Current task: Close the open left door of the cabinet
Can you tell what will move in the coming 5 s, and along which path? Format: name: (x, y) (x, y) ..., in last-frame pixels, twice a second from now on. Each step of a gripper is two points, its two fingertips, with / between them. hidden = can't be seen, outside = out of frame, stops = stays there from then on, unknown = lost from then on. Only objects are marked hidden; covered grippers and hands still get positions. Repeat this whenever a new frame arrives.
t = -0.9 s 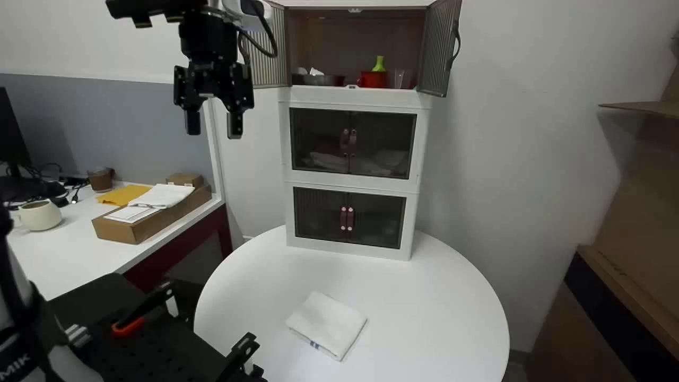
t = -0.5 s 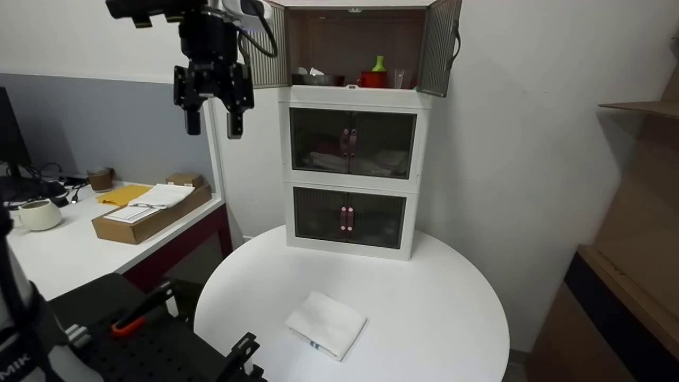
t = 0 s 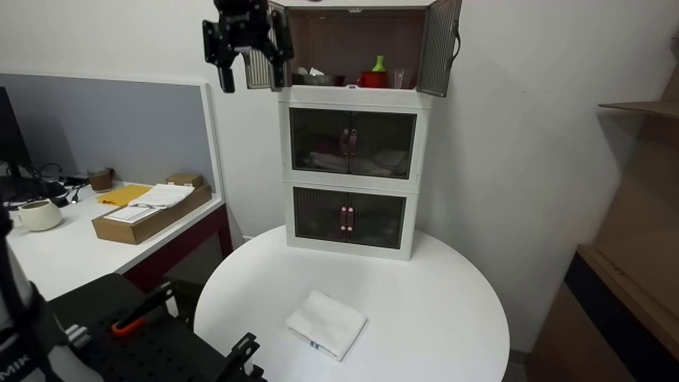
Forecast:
dark ribbed cabinet door: (264, 45) (264, 45) (264, 45) (264, 45) (264, 45) (264, 45) (266, 44) (281, 44) (310, 45) (320, 46) (320, 47)
gripper: (278, 92)/(234, 95) (323, 8)/(278, 14) outside/(275, 1) outside outside outside (282, 5)/(247, 4) (314, 13)/(283, 23) outside/(314, 1) outside outside

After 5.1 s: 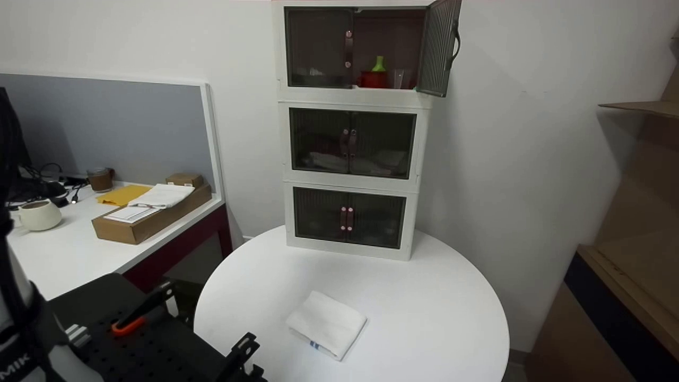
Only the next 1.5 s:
gripper: outside outside (405, 36)/(359, 41) (399, 88)/(355, 89)

